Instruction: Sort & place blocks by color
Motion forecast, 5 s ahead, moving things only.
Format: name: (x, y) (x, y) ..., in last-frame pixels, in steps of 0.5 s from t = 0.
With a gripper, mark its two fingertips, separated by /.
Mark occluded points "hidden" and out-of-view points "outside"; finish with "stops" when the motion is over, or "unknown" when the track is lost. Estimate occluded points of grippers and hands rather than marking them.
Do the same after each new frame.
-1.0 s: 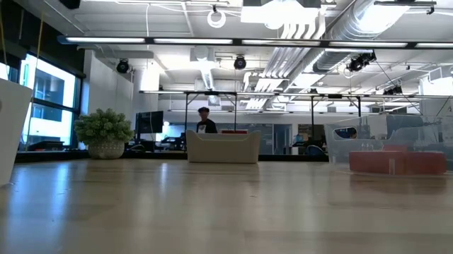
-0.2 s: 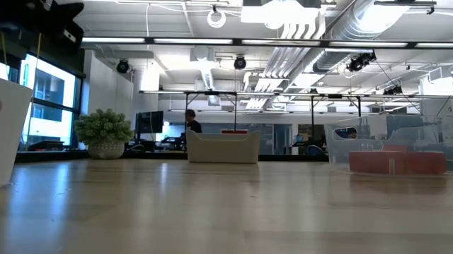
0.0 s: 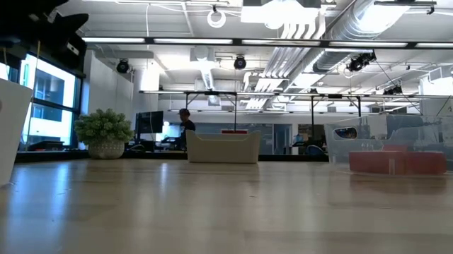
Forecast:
robot's left gripper: (92, 18)/(78, 3) (96, 39)/(83, 25) (102, 43)/(91, 30) stops
robot's right gripper: outside outside outside (338, 16)/(334, 32) (366, 24)/(352, 43) (370, 40)/(353, 59) (364, 53)/(350, 71) stops

